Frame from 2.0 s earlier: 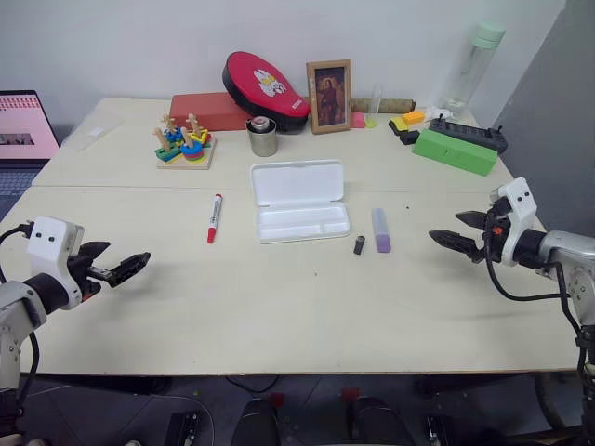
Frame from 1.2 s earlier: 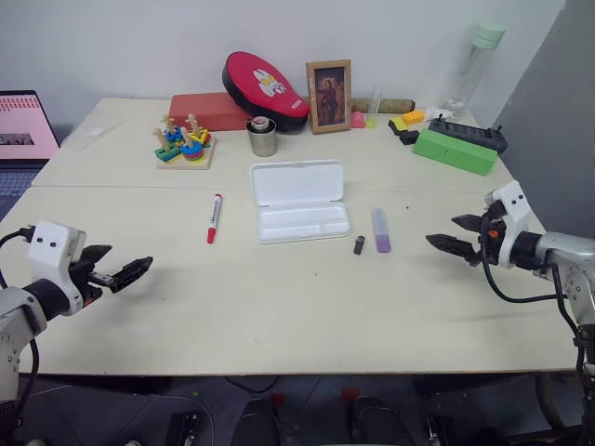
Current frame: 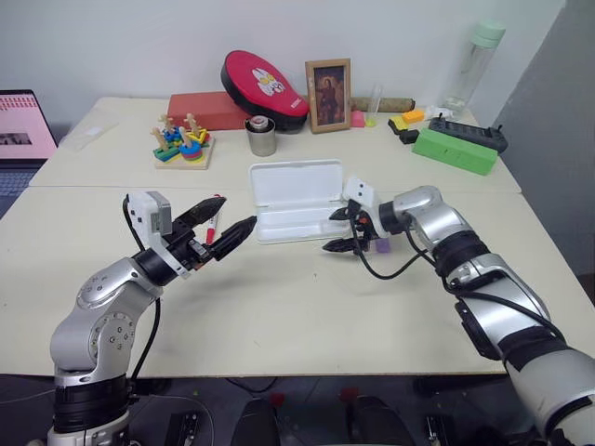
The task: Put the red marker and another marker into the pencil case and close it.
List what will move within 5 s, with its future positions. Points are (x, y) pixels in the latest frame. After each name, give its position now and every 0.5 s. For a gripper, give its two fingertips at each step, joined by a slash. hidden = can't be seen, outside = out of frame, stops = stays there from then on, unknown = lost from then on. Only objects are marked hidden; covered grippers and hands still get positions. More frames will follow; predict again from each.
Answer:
white plastic pencil case: (299, 202) (301, 203) (298, 220) (294, 238) (291, 253) stops
red and white marker: (215, 218) (215, 218) (215, 218) (215, 218) (215, 218) (215, 218) (215, 218) (214, 217) (208, 213) (289, 177) (292, 256)
left gripper: (226, 198)/(257, 217) (230, 198)/(260, 217) (220, 215)/(249, 236) (210, 232)/(238, 255) (202, 246)/(230, 269) (201, 238)/(230, 252) (200, 230)/(230, 234) (204, 224)/(224, 222) (204, 218)/(212, 216) (275, 177)/(283, 187) (286, 248)/(290, 259)
right gripper: (328, 218)/(322, 247) (328, 230)/(325, 242) (326, 250)/(324, 261) (324, 270)/(322, 280) (321, 286)/(321, 295) (325, 236)/(318, 255) (329, 186)/(314, 215) (327, 154)/(310, 190) (327, 151)/(311, 190) (377, 137)/(357, 176) (397, 154)/(375, 193)

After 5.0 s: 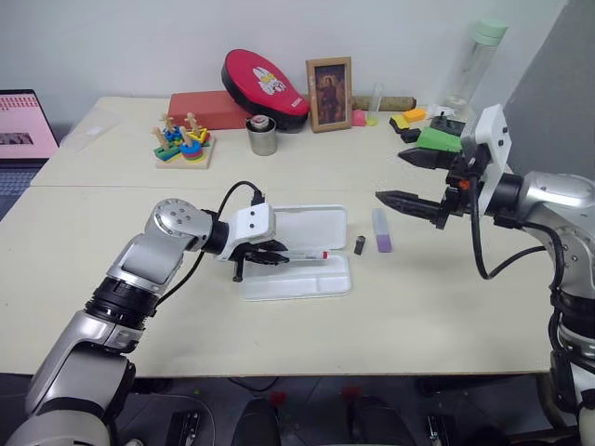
red and white marker: (292, 256) (292, 261) (293, 270) stops
purple highlighter: (381, 230) (381, 230) (381, 230) (381, 230) (381, 230) (382, 230) (383, 230) (385, 229) (348, 171) (280, 280) (284, 282)
small black eraser: (359, 245) (359, 245) (359, 245) (359, 245) (359, 245) (364, 246) (369, 247) (374, 247) (374, 247) hidden hidden
left gripper: (286, 248)/(290, 259) (288, 254)/(291, 265) (292, 253)/(296, 273) (296, 226)/(308, 261) (288, 203)/(311, 239) (288, 199)/(311, 235) (288, 196)/(311, 231) (287, 192)/(311, 228) (221, 233)/(246, 264) (192, 276)/(216, 311) (192, 276)/(218, 309)
right gripper: (397, 154)/(375, 193) (399, 177)/(377, 215) (389, 198)/(375, 239) (385, 206)/(372, 247) (387, 214)/(363, 239) (388, 220)/(369, 239) (389, 227)/(375, 239) (390, 231)/(380, 238) (359, 172)/(349, 187) (290, 269)/(287, 288) (291, 271)/(289, 288)

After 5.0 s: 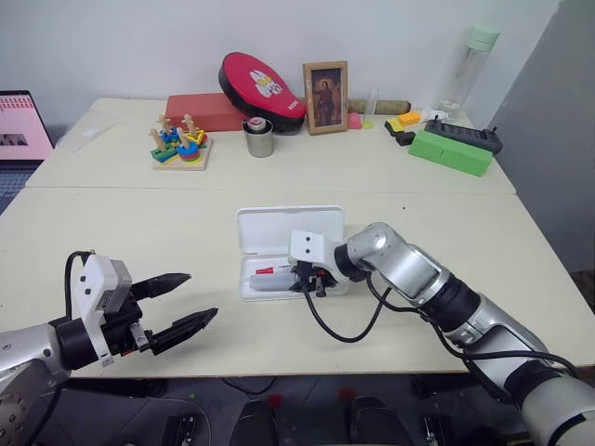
white plastic pencil case: (294, 253) (294, 253) (294, 253) (294, 253) (294, 253) (294, 253) (294, 253) (294, 253) (293, 255) (293, 262) (294, 273)
small black eraser: hidden hidden hidden (374, 247) (369, 246) (350, 252) (336, 278) (334, 287) stops
left gripper: (192, 276)/(218, 309) (202, 264)/(229, 298) (255, 229)/(280, 265) (284, 217)/(306, 253) (286, 219)/(307, 254) (278, 231)/(297, 267) (268, 247)/(285, 284) (267, 244)/(285, 280) (232, 198)/(263, 220) (231, 215)/(259, 241) (230, 233)/(255, 264)
right gripper: (291, 271)/(289, 288) (292, 244)/(284, 280) (340, 221)/(325, 250) (386, 232)/(364, 243) (373, 240)/(365, 246) (353, 246)/(346, 254) (339, 269)/(331, 279) (329, 236)/(318, 274) (340, 159)/(322, 175) (322, 196)/(312, 206) (308, 236)/(303, 242)

